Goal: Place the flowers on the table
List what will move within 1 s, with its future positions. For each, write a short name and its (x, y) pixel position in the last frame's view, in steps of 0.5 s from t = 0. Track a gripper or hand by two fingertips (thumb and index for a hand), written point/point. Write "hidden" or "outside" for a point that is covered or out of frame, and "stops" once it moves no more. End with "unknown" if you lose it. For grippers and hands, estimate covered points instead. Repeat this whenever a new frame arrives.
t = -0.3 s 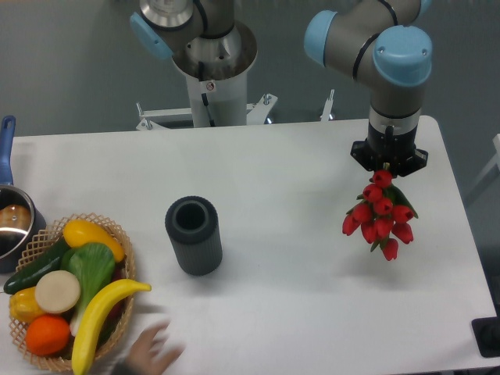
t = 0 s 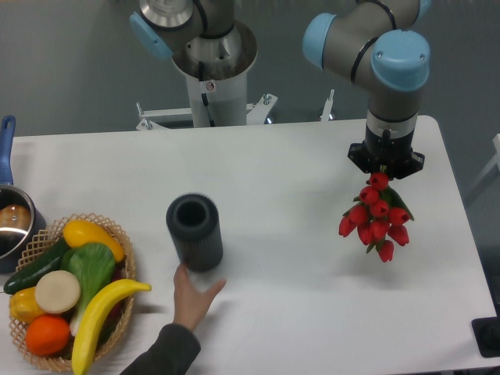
red tulip bouquet: (377, 216) (360, 232) (330, 236)
dark ribbed cylindrical vase: (195, 233) (195, 216) (176, 301)
robot gripper: (378, 174)/(388, 176) (365, 195)/(375, 197) (355, 212)/(375, 217)
human hand: (225, 280)/(185, 263) (218, 240)/(173, 223) (202, 327)/(150, 309)

